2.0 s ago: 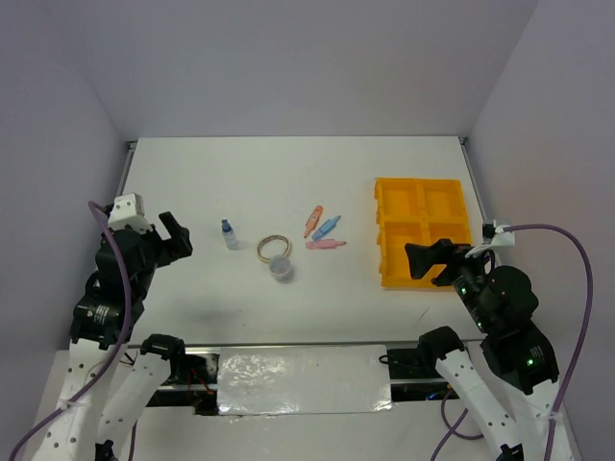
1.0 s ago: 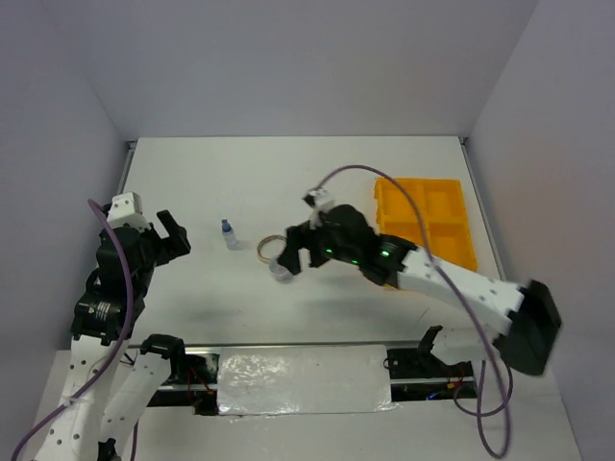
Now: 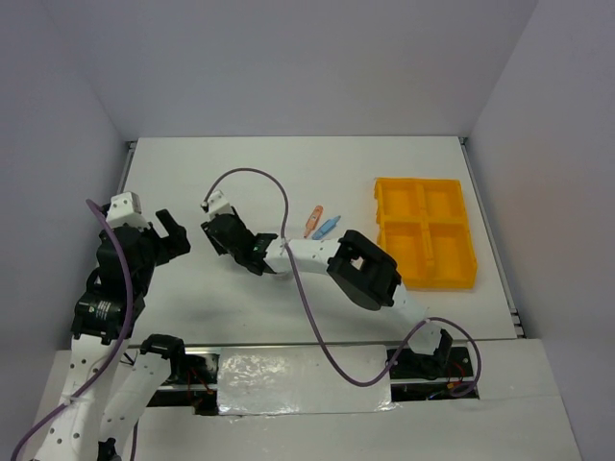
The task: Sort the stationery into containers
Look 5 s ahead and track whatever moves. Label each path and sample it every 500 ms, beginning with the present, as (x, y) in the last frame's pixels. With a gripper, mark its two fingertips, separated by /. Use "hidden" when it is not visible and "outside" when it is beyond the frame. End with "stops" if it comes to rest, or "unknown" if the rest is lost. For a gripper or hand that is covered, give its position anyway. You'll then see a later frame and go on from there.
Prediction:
small spray bottle with blue cap: hidden hidden (388, 174) (400, 186) (395, 195) (392, 202) (387, 201) (389, 201) (388, 201) (388, 201) hidden
robot's left gripper: (147, 239)/(182, 228) (150, 239)/(185, 228) (151, 238)/(185, 228) (153, 238)/(188, 228) (155, 238)/(189, 229) stops
robot's right gripper: (217, 237)/(230, 228) (234, 234)/(244, 227) (374, 146)/(386, 147) (395, 178)/(406, 179) (391, 191)/(402, 193) (381, 193)/(411, 196) (337, 198)/(368, 195) (269, 267)/(295, 250) (262, 269)/(287, 251) (269, 269)/(286, 257) (337, 191)/(359, 189)

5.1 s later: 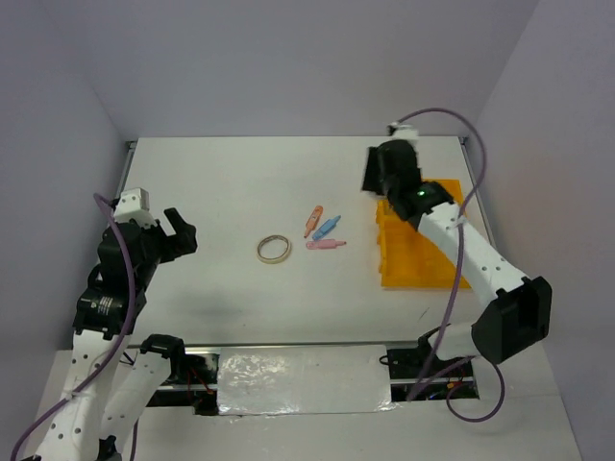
small clear round jar: hidden (446, 192) (438, 210) (438, 210) (438, 210) (438, 210) (438, 210) hidden (438, 210) hidden hidden
beige tape roll: (274, 249) (274, 249) (274, 249) (274, 249) (273, 250) (269, 255) (263, 246) hidden hidden (445, 253) (443, 251)
robot's left gripper: (158, 234)/(192, 227) (159, 235)/(193, 227) (160, 235)/(194, 227) (161, 236)/(195, 228) (156, 239)/(190, 229) (156, 239)/(191, 230) (156, 239)/(190, 230) (155, 239)/(190, 230) (158, 239)/(192, 230) (160, 239)/(194, 230) (226, 235)/(254, 231)
robot's right gripper: (368, 178)/(391, 180) (445, 176)/(464, 187) (433, 177)/(460, 193) (311, 199)/(328, 196) (260, 261)/(271, 252) (258, 261)/(263, 256) (255, 261)/(255, 261) (448, 213)/(448, 213) (445, 225)/(446, 225) (429, 215)/(451, 229) (375, 216)/(397, 218)

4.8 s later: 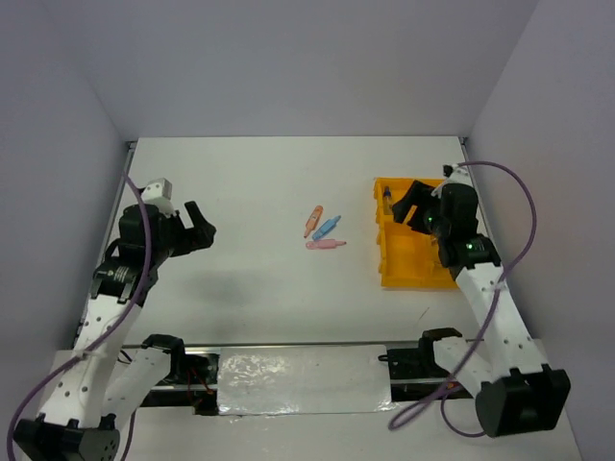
orange correction tape pen: (313, 221) (313, 221) (313, 221) (312, 222) (303, 227) (293, 244) (282, 259) (274, 265) (277, 263) (278, 270) (279, 271)
robot's left gripper: (184, 235)/(215, 229) (284, 205)/(310, 206) (294, 206)/(316, 210) (307, 207)/(324, 213) (301, 212)/(308, 214) (277, 205)/(286, 205) (277, 240)/(284, 237) (264, 242)/(272, 239) (269, 239)/(277, 236) (272, 244)/(280, 242) (276, 245)/(284, 244)
robot's right gripper: (393, 207)/(417, 215) (373, 245)/(394, 244) (376, 261)/(396, 259) (375, 266)/(395, 262) (374, 267)/(394, 263) (356, 273)/(371, 271) (289, 272)/(301, 265) (284, 265)/(296, 257) (283, 292)/(292, 270) (280, 288)/(288, 263) (275, 289)/(278, 273)

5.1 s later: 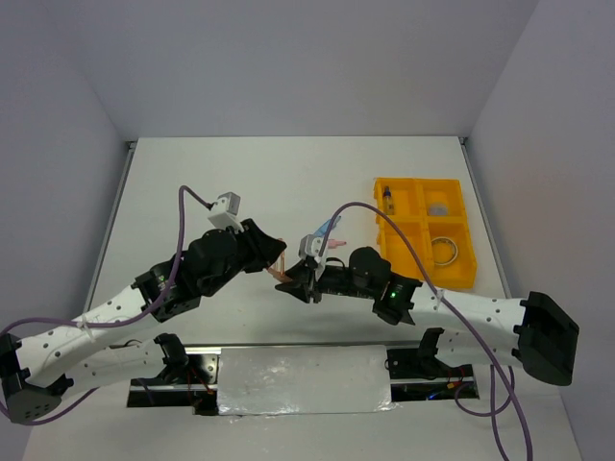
orange correction tape pen: (279, 271) (276, 269) (276, 265) (276, 262) (276, 260) (274, 256) (268, 248) (266, 245) (279, 241) (358, 212) hidden
robot's left gripper: (276, 245)/(284, 243) (271, 242)/(278, 241) (266, 241)/(274, 238) (262, 239)/(270, 236) (261, 241)/(269, 238) (262, 242)/(269, 238) (260, 239)/(267, 235) (254, 237)/(261, 232) (241, 249)/(271, 242) (197, 232)/(233, 225) (188, 265)/(224, 265)
robot's right gripper: (275, 286)/(277, 277) (273, 284)/(274, 279) (273, 282)/(275, 278) (271, 280)/(274, 277) (273, 280)/(276, 278) (271, 274)/(274, 272) (265, 260)/(269, 258) (259, 255)/(263, 252) (267, 263)/(270, 260) (374, 227)/(378, 227) (402, 242)/(406, 244)

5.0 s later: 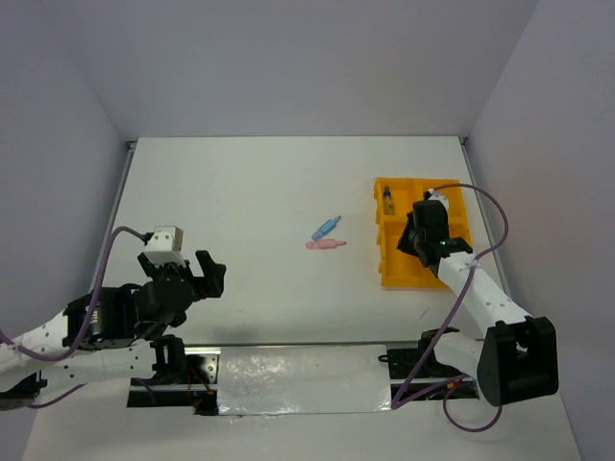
robot's left gripper: (188, 265)/(224, 266) (191, 269)/(227, 270) (179, 255)/(218, 258) (194, 247)/(231, 250) (190, 241)/(227, 243) (190, 240)/(226, 242) (192, 242)/(228, 245) (236, 252)/(267, 258) (308, 232)/(329, 244) (308, 239)/(325, 255) (313, 244)/(323, 253)
robot's right gripper: (402, 242)/(406, 244) (389, 243)/(413, 251) (365, 217)/(395, 220) (329, 224)/(357, 224) (323, 226)/(352, 222) (322, 227)/(351, 223) (286, 242)/(318, 238) (313, 246)/(347, 244) (373, 259)/(402, 257) (378, 275)/(406, 271) (373, 276)/(401, 271)

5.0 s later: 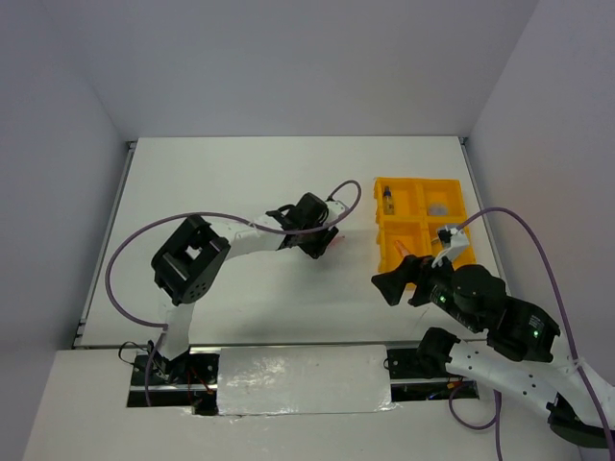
pink correction tape pen: (329, 244) (335, 255) (343, 271) (342, 275) (337, 272) (332, 271) (329, 270) (325, 272) (323, 261) (322, 254) (322, 253)
robot's left gripper: (313, 244)/(323, 253) (331, 268)/(336, 274) (335, 274)/(341, 280) (333, 284)/(338, 290) (327, 279)/(334, 285) (325, 279)/(331, 285) (324, 277)/(330, 282) (314, 282)/(320, 288) (311, 276)/(317, 282) (310, 266)/(317, 271) (312, 267)/(318, 271)
robot's right gripper: (373, 276)/(401, 271) (376, 270)/(404, 267) (381, 260)/(406, 263) (351, 255)/(371, 258) (336, 260)/(348, 260) (336, 259)/(338, 259) (337, 255)/(340, 254) (319, 265)/(336, 253) (333, 257)/(353, 252) (329, 271)/(343, 265) (322, 273)/(335, 257)

